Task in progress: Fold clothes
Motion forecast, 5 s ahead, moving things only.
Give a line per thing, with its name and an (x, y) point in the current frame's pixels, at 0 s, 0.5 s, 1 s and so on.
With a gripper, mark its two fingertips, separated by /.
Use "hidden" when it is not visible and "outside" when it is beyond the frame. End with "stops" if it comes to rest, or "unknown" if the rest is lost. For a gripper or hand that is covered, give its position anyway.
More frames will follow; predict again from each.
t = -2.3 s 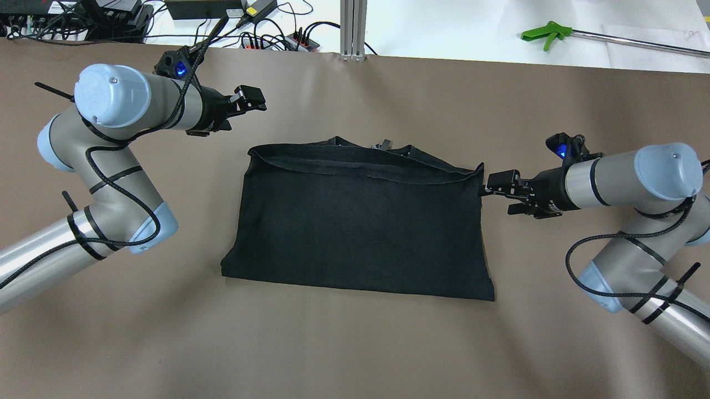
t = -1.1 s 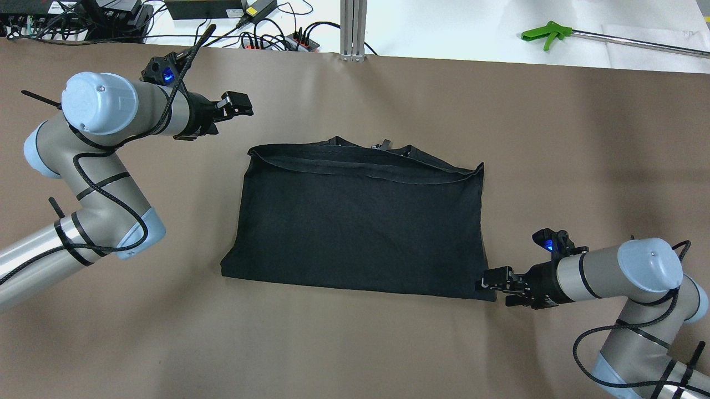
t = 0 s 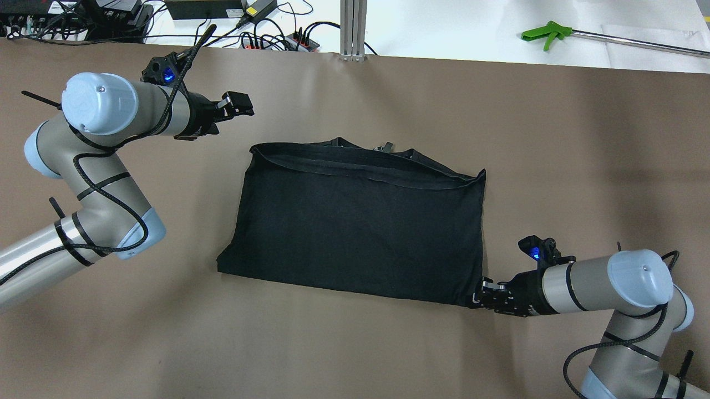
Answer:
black garment: (358, 222) (352, 249) (349, 270) (349, 272) (349, 272) (349, 272) (349, 272) (350, 272) (350, 272) (351, 270) (350, 265)
robot's left gripper: (219, 128)/(251, 111) (222, 126)/(254, 109) (223, 127)/(256, 110) (225, 131)/(257, 114) (213, 154)/(247, 137) (179, 211)/(210, 198) (183, 226)/(213, 216) (191, 230)/(221, 220) (206, 228)/(229, 220) (223, 225)/(224, 225) (228, 196)/(229, 196)
robot's right gripper: (467, 303)/(468, 303) (417, 362)/(419, 362) (382, 396)/(384, 396) (373, 360)/(396, 367) (394, 310)/(425, 324) (406, 279)/(437, 296) (408, 276)/(438, 293) stops

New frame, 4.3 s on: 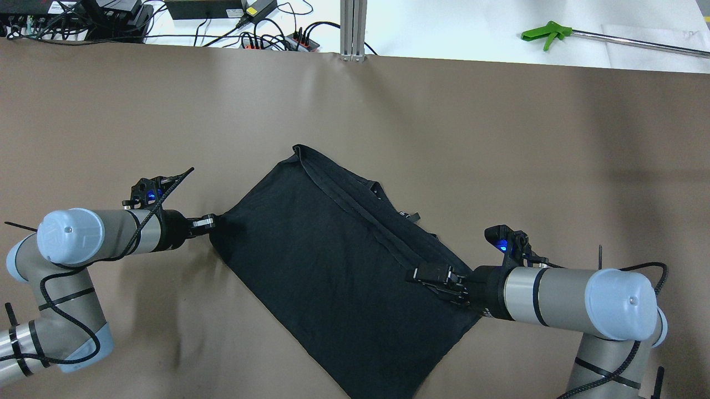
black garment: (351, 272) (351, 268) (348, 259) (348, 233) (347, 212) (344, 211) stops
robot's left gripper: (217, 227)/(226, 225) (222, 212)/(223, 212) (248, 177)/(249, 176) (285, 134)/(286, 134) (296, 94)/(297, 93) (273, 82)/(291, 75) (253, 82)/(286, 70) (203, 106)/(236, 98) (173, 120)/(206, 114) stops
robot's right gripper: (407, 275)/(437, 292) (409, 274)/(439, 291) (411, 274)/(440, 291) (413, 272)/(443, 290) (416, 268)/(445, 286) (419, 261)/(449, 280) (393, 244)/(428, 259) (378, 207)/(418, 212) (369, 165)/(406, 168) (363, 136)/(399, 136) (364, 123)/(396, 123)

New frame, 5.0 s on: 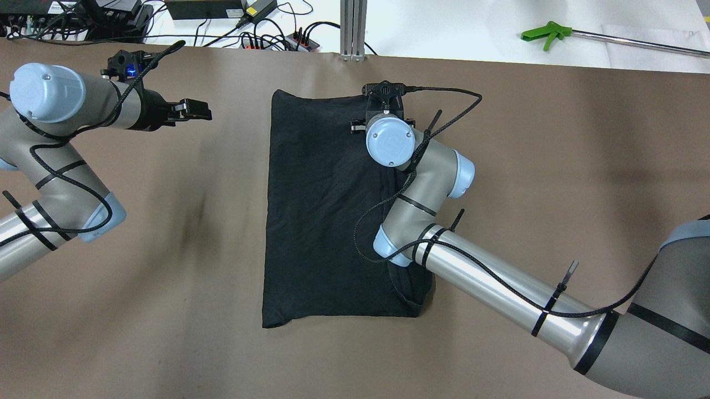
robot's left gripper: (177, 121)/(211, 115) (179, 120)/(212, 115) (179, 120)/(212, 114) (179, 119)/(213, 112) (184, 117)/(217, 111) (195, 110)/(229, 103) (202, 106)/(236, 99) stops
robot's right gripper: (364, 123)/(396, 123) (374, 125)/(395, 125) (384, 120)/(403, 119) (410, 117)/(430, 115) (415, 102)/(435, 101) (388, 114)/(423, 114) (380, 135)/(415, 134) (390, 151)/(424, 150) (427, 160)/(462, 157) (428, 153)/(465, 151) (395, 176)/(432, 177)

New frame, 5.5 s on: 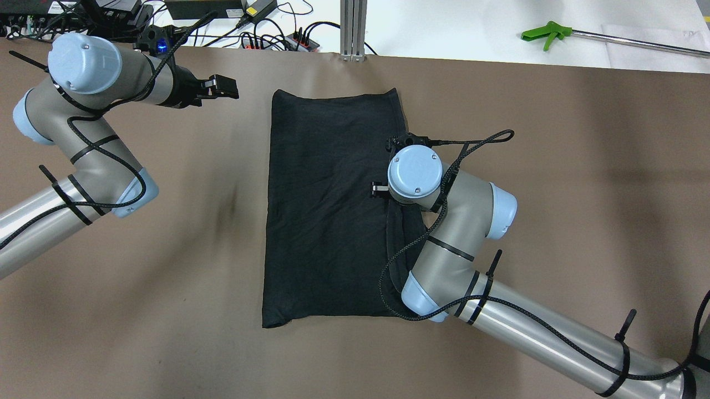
robot's left gripper: (203, 101)/(237, 94) (203, 102)/(237, 95) (205, 99)/(239, 92) (206, 98)/(240, 91) (206, 96)/(241, 89) (205, 94)/(239, 87) (205, 94)/(239, 87) (208, 91)/(242, 84) stops
robot's right gripper: (385, 195)/(422, 196) (391, 199)/(427, 199) (416, 196)/(452, 193) (419, 189)/(457, 187) (389, 184)/(429, 190) (361, 228)/(397, 238) (363, 235)/(398, 244) (375, 237)/(408, 246) (383, 236)/(416, 245) (383, 239)/(416, 252) (394, 270)/(426, 286)

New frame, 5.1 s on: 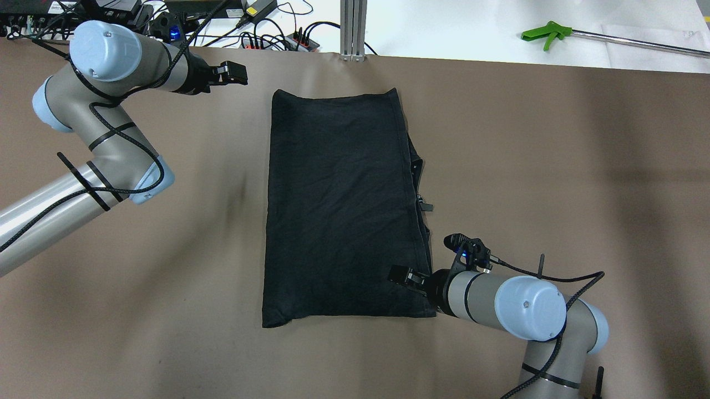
black garment: (344, 209) (344, 209) (343, 209) (341, 209) (340, 208) (333, 203) (328, 201) (330, 203) (332, 207) stops
robot's left gripper: (211, 88)/(246, 80) (209, 89)/(243, 82) (208, 90)/(242, 83) (208, 91)/(243, 84) (209, 88)/(243, 81) (210, 85)/(244, 79) (214, 86)/(248, 79) (231, 134)/(262, 117) (237, 227)/(265, 213) (243, 270)/(273, 260) (242, 288)/(273, 278)
robot's right gripper: (391, 276)/(423, 292) (381, 280)/(414, 295) (375, 275)/(408, 290) (381, 271)/(414, 286) (367, 269)/(398, 283) (363, 269)/(374, 275) (363, 270)/(364, 271) (365, 271)/(367, 272) (370, 272)/(372, 273) (374, 273)/(375, 273) (379, 273)/(381, 273)

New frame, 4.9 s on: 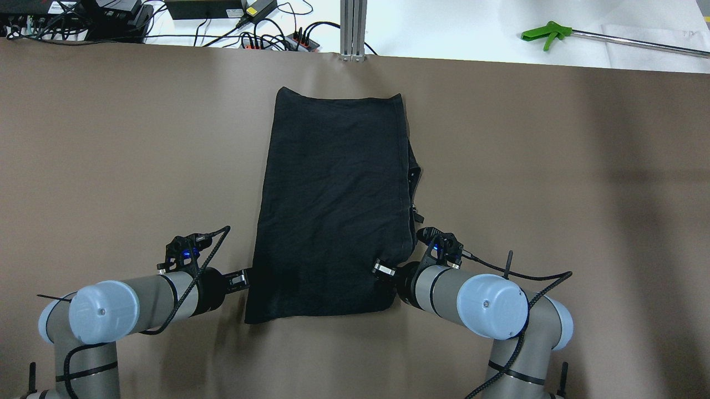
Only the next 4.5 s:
black garment: (335, 208) (336, 209) (338, 210) (344, 214) (350, 218) (358, 228) (368, 240) (374, 243) (374, 230) (375, 217)
robot's left gripper: (242, 283)/(272, 272) (246, 304)/(277, 295) (249, 314)/(279, 306) (269, 317)/(276, 315) (275, 307)/(276, 307) (295, 297)/(296, 297) (308, 312)/(308, 312) (297, 256)/(298, 255) (298, 196)/(299, 195) (309, 166)/(310, 166)
robot's right gripper: (378, 272)/(379, 273) (381, 271)/(383, 272) (383, 271)/(385, 272) (384, 271)/(386, 272) (393, 277)/(394, 278) (408, 307)/(409, 308) (412, 341)/(414, 342) (430, 286)/(432, 287) (428, 230)/(429, 232) (426, 199)/(427, 200)

